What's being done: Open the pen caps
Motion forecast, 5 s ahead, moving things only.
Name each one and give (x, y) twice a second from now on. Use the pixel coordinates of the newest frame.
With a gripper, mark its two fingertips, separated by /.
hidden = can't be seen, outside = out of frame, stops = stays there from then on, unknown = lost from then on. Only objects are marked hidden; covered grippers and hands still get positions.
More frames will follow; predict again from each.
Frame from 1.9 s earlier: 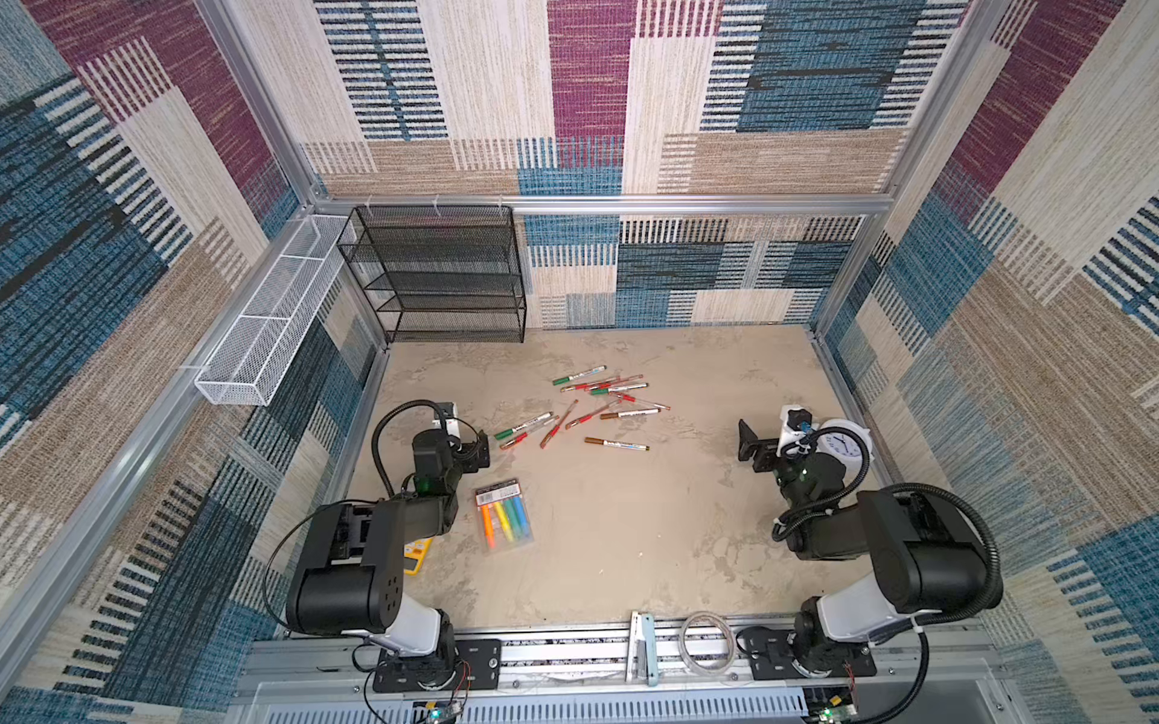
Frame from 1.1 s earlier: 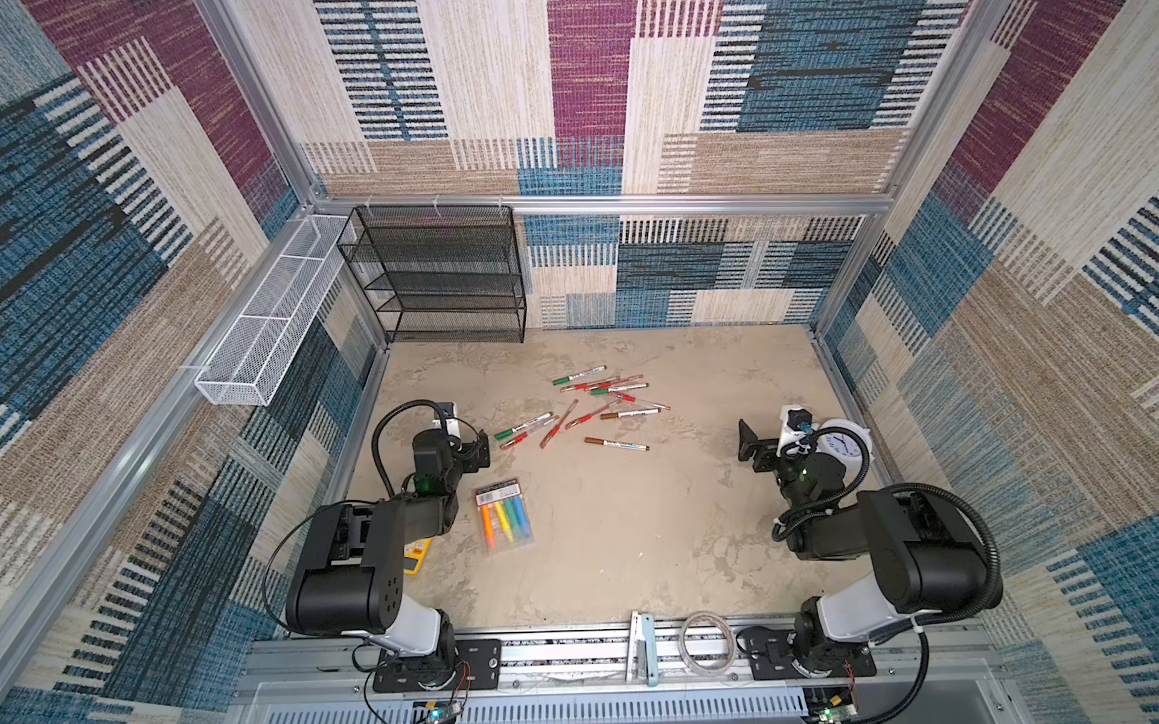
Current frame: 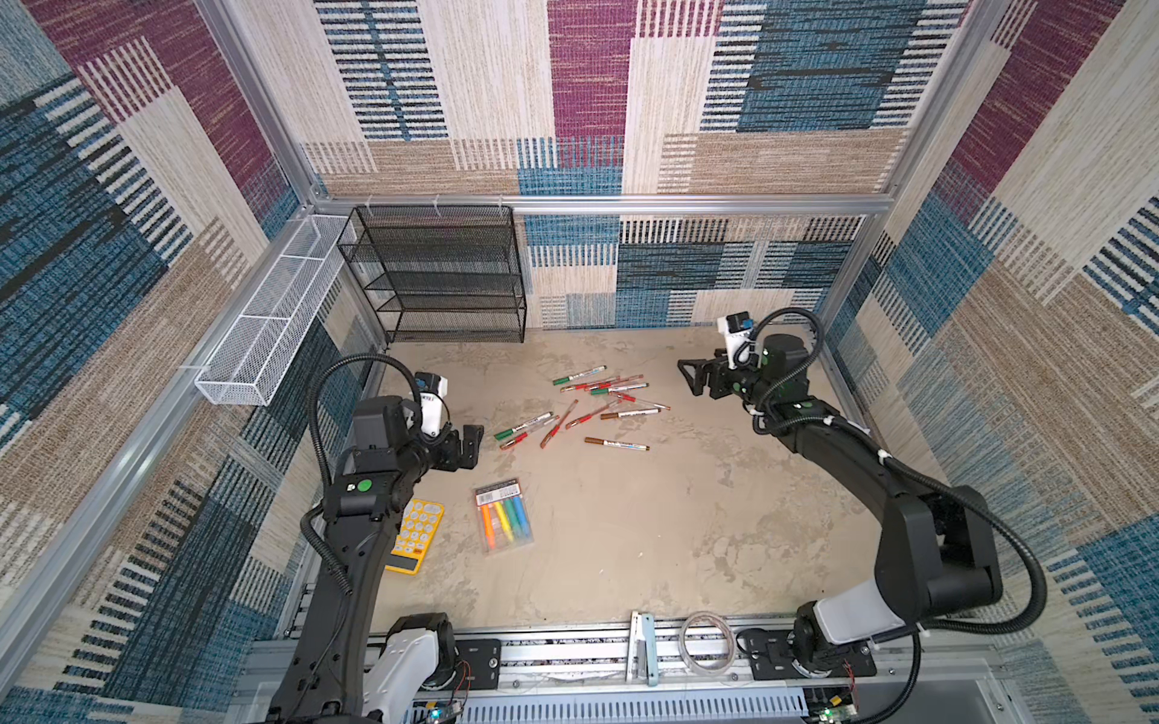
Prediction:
white marker with brown tip: (618, 443) (618, 443) (618, 443) (616, 447) (615, 443) (594, 424) (565, 421) (555, 417) (547, 422) (544, 429) (548, 434)
brown marker cap: (594, 440) (594, 440) (594, 440) (594, 437) (593, 428) (574, 399) (551, 389) (548, 385) (540, 388) (534, 395) (534, 403)
robot's left gripper: (434, 423)/(483, 430) (448, 437)/(492, 445) (447, 436)/(491, 443) (447, 433)/(490, 441) (458, 431)/(498, 439) (497, 378)/(523, 383) (528, 390)/(540, 390) stops
robot's right gripper: (678, 363)/(712, 353) (611, 419)/(633, 397) (610, 447)/(622, 430) (609, 448)/(613, 440) (611, 448)/(613, 445) (580, 415)/(583, 412) (555, 412)/(557, 408) (548, 407)/(549, 404) (541, 411)/(543, 409) (534, 414)/(537, 410) (536, 422)/(537, 420)

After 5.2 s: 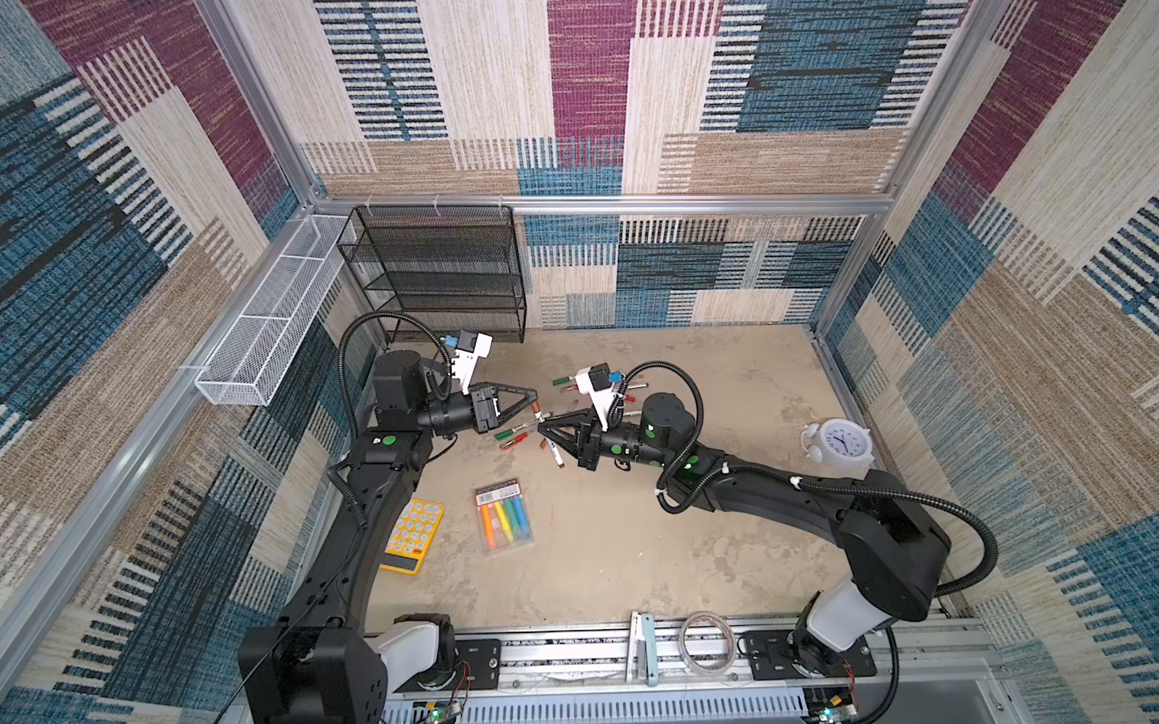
white marker with brown tip: (549, 436) (574, 461) (628, 436) (667, 438) (685, 441) (692, 431) (710, 415) stops
brown marker cap: (534, 405) (513, 378) hidden hidden (460, 422) stops
robot's left gripper: (531, 392)/(533, 392) (510, 372)/(512, 372) (475, 391)/(479, 391) (464, 407)/(468, 407) (463, 419)/(467, 419) (449, 408)/(469, 409) (437, 413)/(484, 414) (450, 428)/(495, 434) stops
robot's right gripper: (541, 428)/(542, 426) (564, 459)/(565, 457) (624, 430)/(627, 429) (672, 437)/(676, 436) (680, 441)/(684, 440) (684, 431)/(688, 430) (710, 418)/(713, 417) (715, 405)/(719, 404) (709, 407)/(712, 407) (709, 406)/(721, 406) (679, 394)/(699, 392)

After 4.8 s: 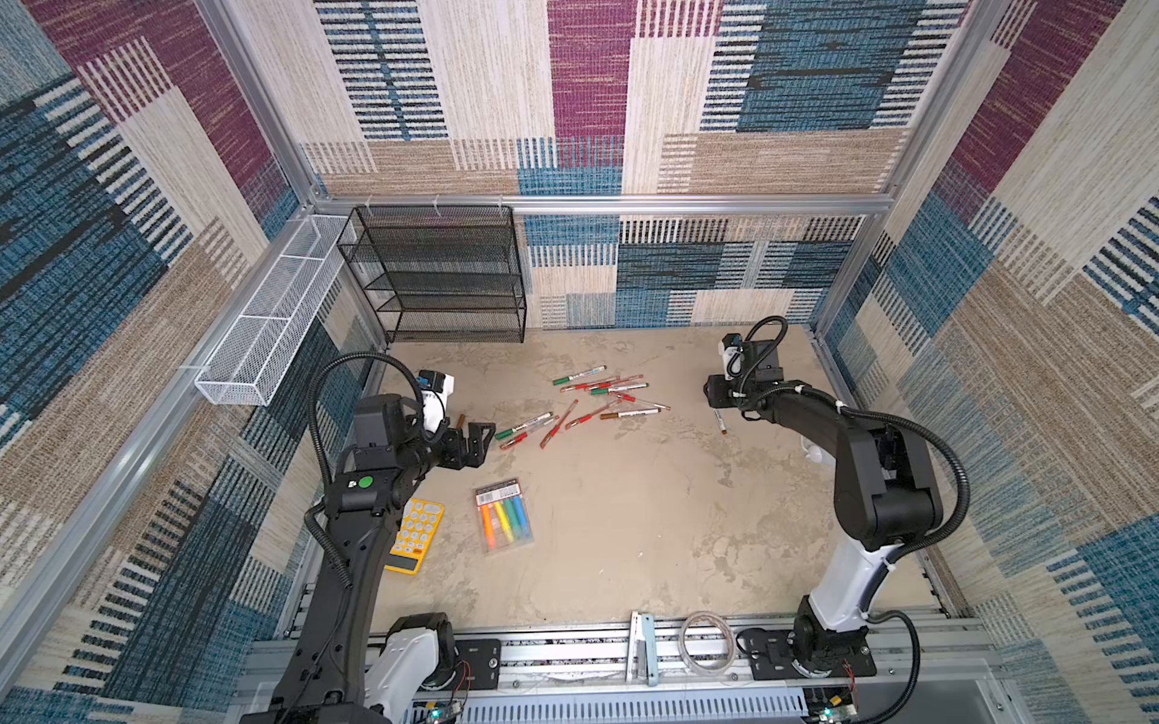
white marker with brown tip: (632, 413) (632, 413) (633, 414) (634, 416) (635, 443) (636, 454) (637, 453) (637, 453) (614, 450) (560, 453) (538, 455)
brown marker cap: (608, 416) (608, 416) (609, 417) (610, 418) (613, 434) (614, 440) (616, 438) (619, 434) (600, 425) (546, 422) (523, 422)
robot's left gripper: (449, 421)/(493, 427) (449, 420)/(493, 426) (448, 421)/(492, 427) (447, 422)/(491, 427) (449, 422)/(492, 427) (449, 422)/(492, 427) (449, 422)/(491, 427) (448, 422)/(490, 426) (465, 415)/(502, 421) (501, 420)/(520, 424) (514, 424)/(524, 426)
robot's right gripper: (704, 389)/(722, 388) (638, 394)/(659, 392) (618, 399)/(638, 397) (620, 411)/(640, 409) (630, 453)/(648, 450) (626, 436)/(642, 430) (628, 454)/(640, 446) (631, 452)/(634, 450) (613, 443)/(616, 442) (555, 445)/(557, 443) (527, 450)/(530, 448)

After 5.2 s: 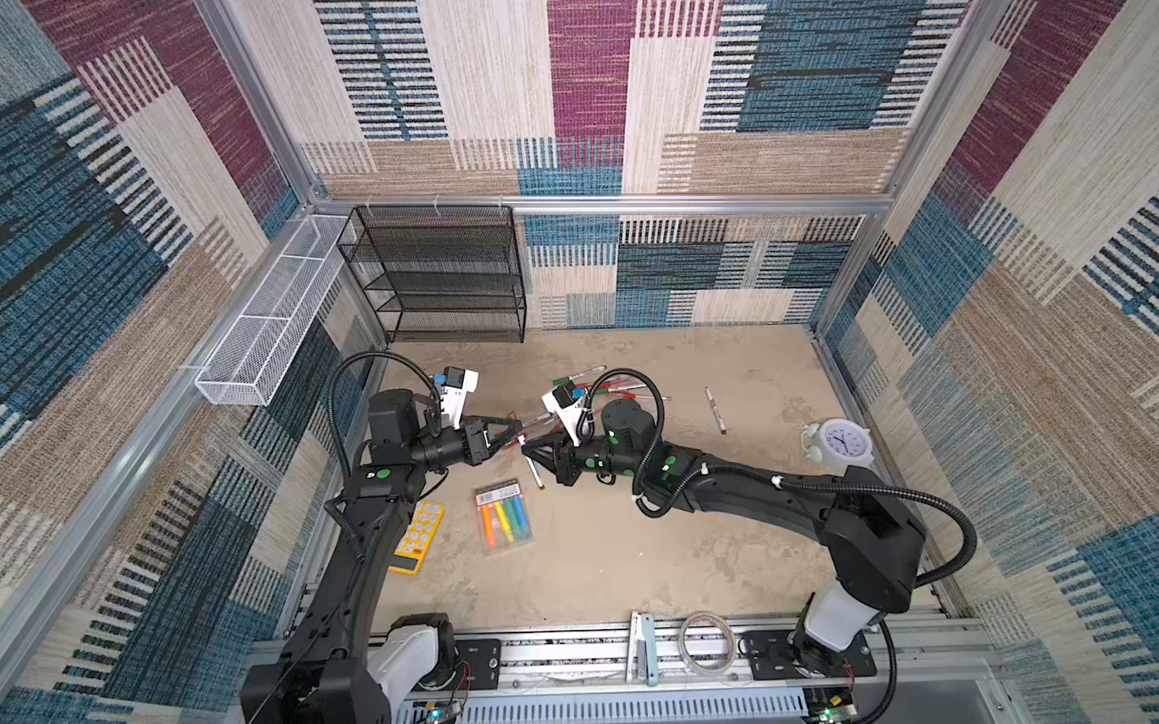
white marker with brown tip: (529, 456) (539, 468) (548, 480) (563, 476) (610, 458) (643, 458) (648, 456) (654, 454) (666, 426) (678, 399) (692, 395)
brown marker cap: (514, 422) (510, 417) (505, 413) (489, 400) hidden hidden hidden (446, 424) hidden hidden hidden
robot's left gripper: (518, 424)/(520, 425) (516, 423)/(517, 424) (512, 423)/(514, 423) (493, 404)/(496, 404) (480, 411)/(483, 411) (475, 423)/(479, 424) (465, 426)/(468, 427) (458, 417)/(470, 419) (454, 409)/(480, 414) (458, 436)/(496, 445) (461, 432)/(501, 443)
robot's right gripper: (523, 450)/(525, 448) (520, 455)/(525, 450) (533, 471)/(535, 469) (561, 478)/(563, 476) (606, 460)/(609, 459) (638, 458)/(641, 456) (643, 458)/(646, 457) (649, 456)/(653, 455) (659, 436)/(663, 435) (671, 400)/(674, 400) (691, 383)/(694, 383)

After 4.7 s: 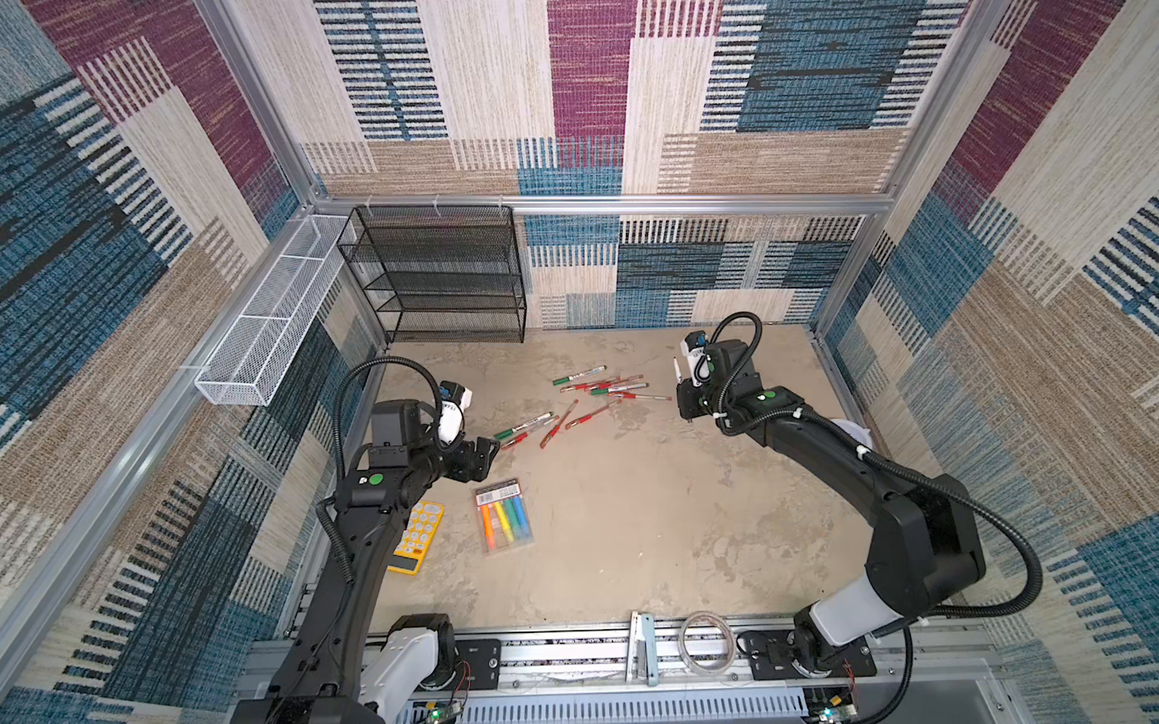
white marker with brown tip: (683, 387) (698, 400) stops
robot's right gripper: (679, 390)/(682, 389) (696, 391)/(699, 390) (699, 400)/(702, 400) (697, 406)/(705, 405) (694, 394)/(707, 392) (638, 390)/(659, 384) (591, 384)/(610, 378) (580, 398)/(597, 393) (591, 420)/(609, 414) (600, 457)/(616, 448) (598, 434)/(614, 425)

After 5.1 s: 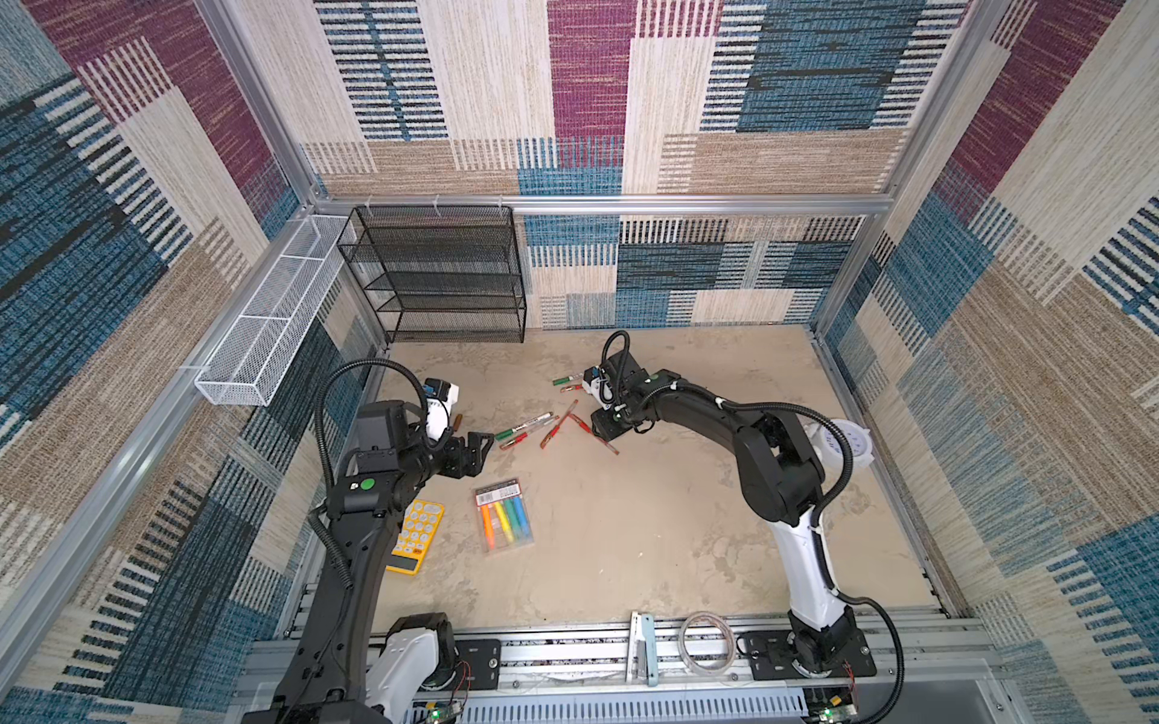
red gel pen: (594, 433) (596, 433) (609, 449) (603, 442) (561, 445) (538, 445) (533, 449) (531, 453) (539, 459) (561, 470) (594, 465)
clear pen cap: (574, 416) (576, 416) (590, 430) (589, 414) (549, 411) (525, 409) (521, 414) (519, 418) (511, 419) (494, 417) hidden
robot's left gripper: (453, 430)/(492, 437) (452, 429)/(491, 436) (454, 431)/(493, 438) (473, 428)/(506, 434) (505, 425)/(526, 425) (523, 413)/(535, 412) (525, 411)/(526, 411) (524, 415)/(526, 415) (523, 421)/(525, 421) (501, 410)/(504, 410) (471, 416)/(475, 416)
robot's right gripper: (595, 432)/(609, 424) (596, 439)/(602, 435) (608, 452)/(610, 451) (604, 448)/(606, 447) (562, 448)/(563, 447) (536, 450)/(538, 449) (530, 456)/(532, 455) (518, 455)/(525, 449) (523, 460)/(526, 458) (549, 488)/(551, 486) (587, 461)/(590, 460)

